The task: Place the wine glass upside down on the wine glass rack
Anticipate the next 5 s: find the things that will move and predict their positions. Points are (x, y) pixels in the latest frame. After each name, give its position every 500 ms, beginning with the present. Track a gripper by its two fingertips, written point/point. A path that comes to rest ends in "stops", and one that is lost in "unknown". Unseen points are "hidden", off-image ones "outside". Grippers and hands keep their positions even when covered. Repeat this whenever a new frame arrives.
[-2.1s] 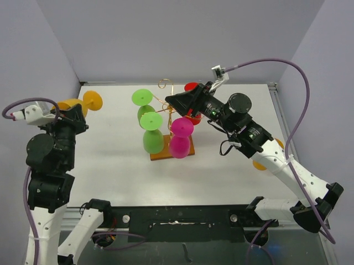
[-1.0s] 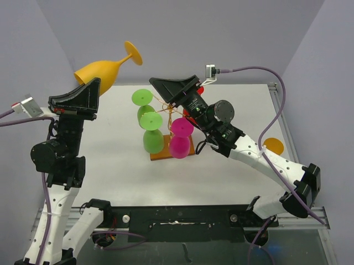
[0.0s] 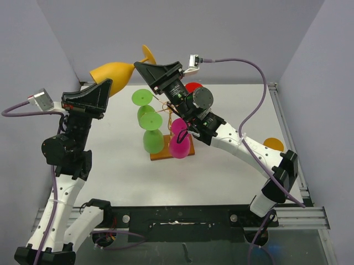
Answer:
orange wine glass: (117, 75) (118, 79) (121, 80) (127, 81) (118, 95) (113, 99) (112, 98) (106, 90) (98, 78) (121, 70) (136, 76)
robot's left gripper: (109, 77)/(109, 77) (112, 85)/(112, 85) (107, 92)/(109, 93) (95, 93)/(98, 94) (106, 87)/(109, 88) (108, 88)/(108, 88) (110, 90)/(110, 90) (102, 86)/(102, 86) (95, 75)/(95, 75) (122, 58)/(122, 58) (141, 62)/(141, 62)
robot's right gripper: (136, 63)/(138, 66) (134, 65)/(134, 66) (137, 65)/(137, 65) (140, 65)/(141, 65) (121, 85)/(122, 84) (114, 95)/(114, 93) (112, 96)/(113, 95) (116, 104)/(123, 90) (145, 104)/(156, 85) (187, 105)/(200, 92) (193, 117)/(208, 108)

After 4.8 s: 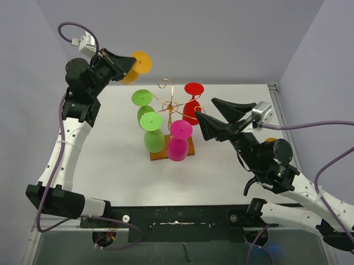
orange wine glass: (131, 71) (141, 82) (142, 84) (149, 90) (153, 93) (158, 95) (163, 92) (162, 90) (159, 91) (156, 92) (159, 98)
robot's left gripper: (134, 58)/(134, 58) (142, 68)/(142, 68) (142, 70)/(142, 70) (147, 76)/(147, 76) (154, 78)/(154, 78) (160, 80)/(160, 80) (165, 76)/(165, 76) (165, 72)/(165, 72) (161, 72)/(161, 72) (157, 74)/(157, 74) (153, 77)/(154, 77)
robot's right gripper: (195, 109)/(209, 99) (195, 118)/(210, 110) (197, 117)/(211, 110) (196, 118)/(210, 111) (198, 119)/(212, 113) (198, 118)/(212, 112) (198, 119)/(212, 112) (203, 119)/(216, 113) (203, 120)/(215, 113) (204, 121)/(216, 115) (205, 122)/(217, 115)

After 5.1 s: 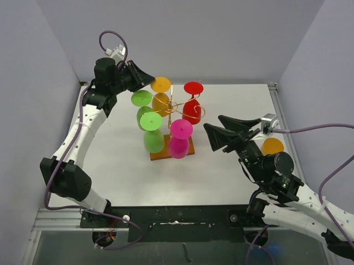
orange wine glass: (269, 152) (269, 152) (269, 152) (269, 152) (269, 152) (269, 152) (268, 150) (269, 142) (272, 125) (275, 117) (274, 115)
robot's left gripper: (152, 79)/(153, 78) (146, 73)/(150, 72) (122, 86)/(130, 86) (102, 120)/(112, 120) (102, 122)/(112, 121) (100, 122)/(111, 121) (101, 122)/(113, 121) (103, 112)/(115, 112) (128, 90)/(136, 92) (184, 93)/(188, 96) (227, 100)/(231, 101)
robot's right gripper: (205, 122)/(217, 115) (203, 121)/(216, 117) (221, 122)/(238, 122) (256, 125)/(272, 131) (260, 138)/(267, 142) (261, 144)/(262, 145) (263, 142)/(263, 142) (267, 133)/(267, 133) (272, 124)/(272, 124) (279, 122)/(279, 122) (280, 127)/(280, 127)

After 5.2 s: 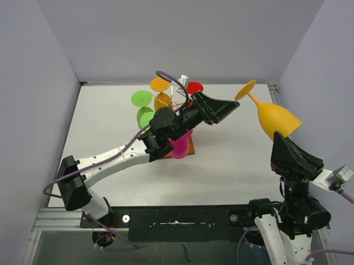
orange wine glass: (274, 115) (267, 115) (259, 112) (253, 112) (247, 110) (241, 107) (233, 109) (224, 119) (222, 121) stops
robot's left gripper: (232, 102)/(237, 102) (239, 101)/(241, 100) (237, 98)/(239, 97) (239, 96)/(240, 95) (237, 91)/(237, 91) (232, 87)/(232, 87) (229, 88)/(229, 88) (224, 108)/(224, 108) (226, 117)/(226, 117) (228, 122)/(228, 122) (227, 122)/(227, 122)
robot's right gripper: (279, 128)/(279, 128) (272, 129)/(272, 129) (261, 127)/(261, 127) (253, 128)/(253, 128) (247, 131)/(249, 128) (244, 141)/(258, 129) (252, 147)/(269, 132) (244, 123)/(253, 112) (241, 113)/(245, 108) (235, 117)/(236, 115) (234, 117)/(234, 117)

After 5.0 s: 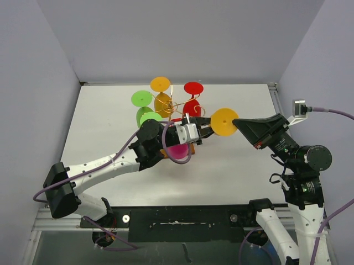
orange wine glass: (223, 123) (228, 113) (232, 109) (229, 112) (219, 113) (210, 111) (204, 114) (199, 115) (193, 115) (194, 118) (199, 122)
robot's left gripper: (227, 122)/(227, 122) (216, 113)/(221, 126) (158, 101)/(169, 110) (97, 127)/(108, 126) (85, 135)/(95, 131) (86, 135)/(96, 132) (86, 135)/(96, 132) (86, 135)/(96, 132) (86, 135)/(97, 132) (88, 135)/(97, 132) (89, 134)/(99, 130)
robot's right gripper: (234, 117)/(234, 117) (240, 110)/(240, 110) (243, 104)/(243, 104) (237, 104)/(237, 104) (221, 104)/(221, 104) (217, 99)/(217, 99) (210, 100)/(210, 100) (206, 101)/(206, 101) (197, 101)/(197, 101) (199, 104)/(199, 104) (204, 108)/(204, 108)

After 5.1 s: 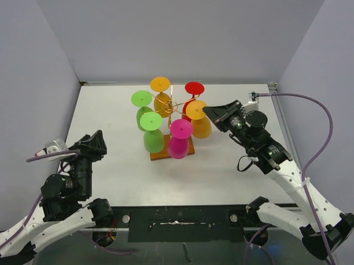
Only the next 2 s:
robot's left gripper: (90, 133)/(100, 130) (104, 130)/(115, 128) (106, 130)/(117, 128) (106, 130)/(117, 129) (88, 126)/(101, 127)
robot's right gripper: (205, 108)/(205, 108) (208, 105)/(208, 105) (208, 101)/(211, 106) (220, 109)/(230, 115) (254, 126)/(272, 132)

